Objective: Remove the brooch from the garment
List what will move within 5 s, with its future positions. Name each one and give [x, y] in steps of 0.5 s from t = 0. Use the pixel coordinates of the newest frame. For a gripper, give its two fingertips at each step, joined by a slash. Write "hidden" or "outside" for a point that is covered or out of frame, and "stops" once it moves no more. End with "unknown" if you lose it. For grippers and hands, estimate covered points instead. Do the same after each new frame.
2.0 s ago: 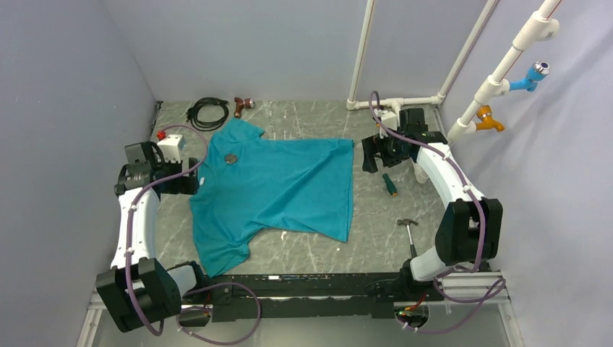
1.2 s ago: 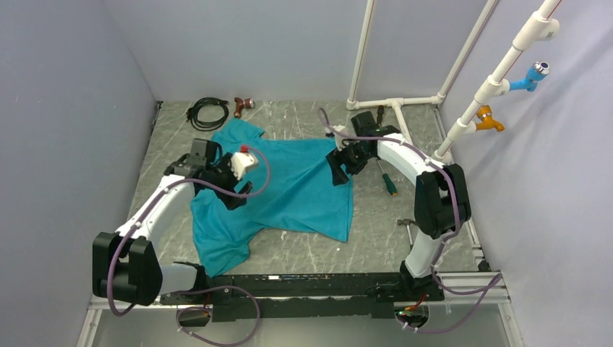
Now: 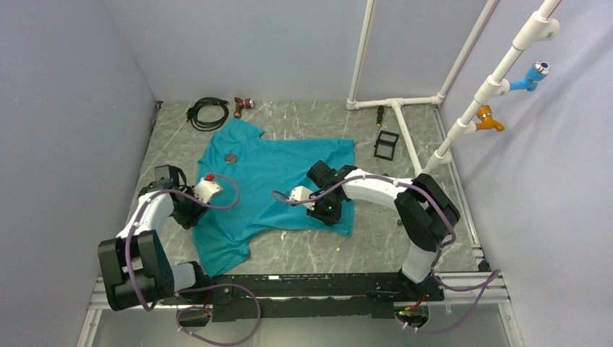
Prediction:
round brooch: [231, 158] [238, 160] [240, 161] [242, 169] [243, 177] [243, 177] [243, 177] [246, 178] [251, 177] stops
teal T-shirt: [267, 192] [276, 198] [277, 200] [282, 205] [288, 211] stops
robot's left gripper: [190, 216]/[196, 224] [194, 245]/[194, 245] [190, 202]/[204, 215] [195, 212]/[197, 213] [191, 226]/[199, 235] [214, 165]/[226, 172] [235, 175]/[241, 175] [237, 178]/[243, 176] [246, 175]/[249, 174] [247, 176]/[251, 175] [251, 175]/[251, 175]
robot's right gripper: [329, 226]/[329, 223] [347, 245]/[347, 244] [350, 238]/[352, 229] [348, 240]/[350, 233] [360, 254]/[361, 248] [327, 185]/[331, 179] [300, 178]/[305, 174] [297, 177]/[302, 173] [297, 177]/[302, 173] [295, 174]/[300, 170] [287, 174]/[292, 168]

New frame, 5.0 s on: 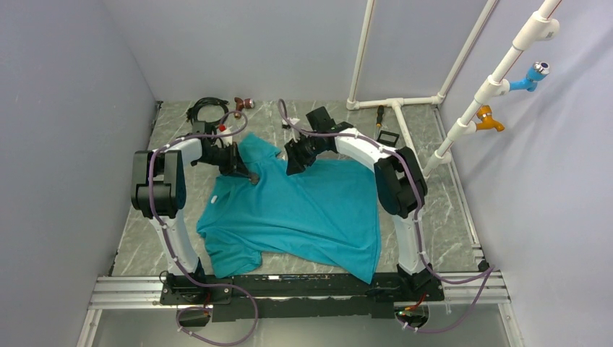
robot's left gripper: [251, 175]/[251, 175] [241, 178]/[241, 178] [243, 179]/[243, 179] [243, 179]/[243, 179] [242, 181]/[243, 177] [225, 184]/[234, 166] [208, 169]/[223, 163] [235, 173]/[240, 165] [243, 174]/[246, 169] [245, 177]/[247, 172] [246, 178]/[246, 177]
robot's right gripper: [287, 174]/[292, 168] [268, 187]/[272, 176] [253, 189]/[256, 176] [250, 191]/[251, 181] [251, 182]/[251, 182] [252, 178]/[252, 178] [252, 176]/[252, 175] [251, 175]/[251, 174] [251, 177]/[251, 176] stops

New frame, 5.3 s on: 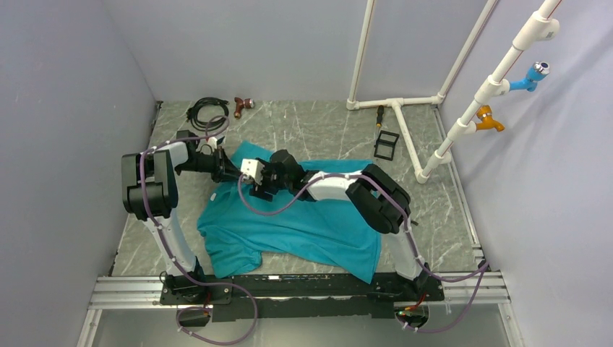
round brooch: [245, 179] [244, 179] [245, 180] [247, 182] [249, 184] hidden hidden [250, 191] [252, 189] [252, 186] [252, 184]
robot's left gripper: [245, 177]/[245, 177] [242, 176]/[242, 176] [244, 178]/[244, 178] [246, 180]/[246, 180] [246, 180]/[246, 181] [223, 165]/[229, 168] [230, 179]/[238, 179] [242, 188]/[248, 186] [245, 184]/[245, 184] [240, 184]/[246, 181] [237, 185]/[242, 180]
robot's right gripper: [254, 193]/[257, 174] [257, 171]/[262, 160] [252, 183]/[254, 176] [251, 182]/[252, 179] [250, 182]/[250, 182] [255, 190]/[255, 190] [254, 193]/[254, 192] [254, 190]/[254, 190] [256, 189]/[256, 189] stops

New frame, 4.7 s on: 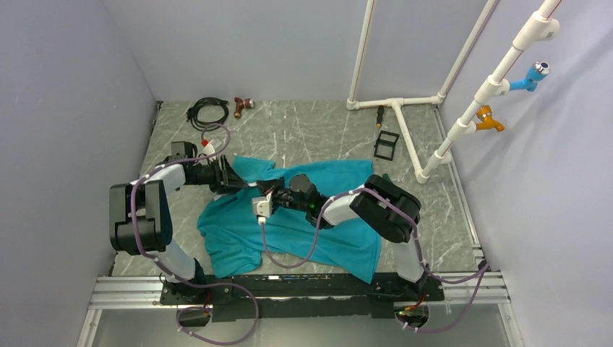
robot's right gripper: [255, 184]/[255, 184] [255, 184]/[255, 184] [255, 186]/[255, 186] [256, 185]/[256, 185] [257, 185]/[257, 185] [257, 186]/[257, 186] [257, 186]/[257, 186] [259, 194]/[260, 177] [271, 174]/[276, 161] [268, 193]/[276, 186] [259, 190]/[267, 188]

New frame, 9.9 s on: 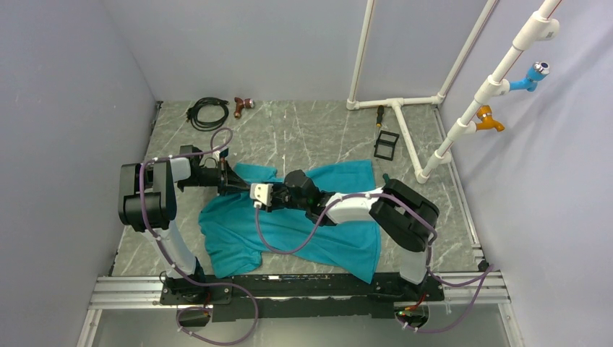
round brooch: hidden hidden hidden hidden [255, 183] [258, 190] [254, 194] [249, 197] [247, 202] [248, 199] [253, 184]
robot's left gripper: [252, 187]/[252, 187] [252, 187]/[252, 187] [251, 187]/[251, 186] [244, 189]/[246, 183] [236, 187]/[238, 182] [236, 188]/[239, 182] [238, 190]/[241, 184] [241, 186]/[241, 186] [241, 184]/[241, 184] [238, 185]/[240, 180] [224, 176]/[232, 164]
robot's right gripper: [257, 197]/[258, 189] [255, 194]/[256, 188] [256, 192]/[256, 189] [258, 179]/[258, 178] [259, 183]/[260, 183] [260, 188]/[261, 188] [256, 191]/[256, 191] [250, 194]/[250, 193] [248, 202]/[249, 202] [248, 197]/[248, 196] [256, 185]/[257, 185]

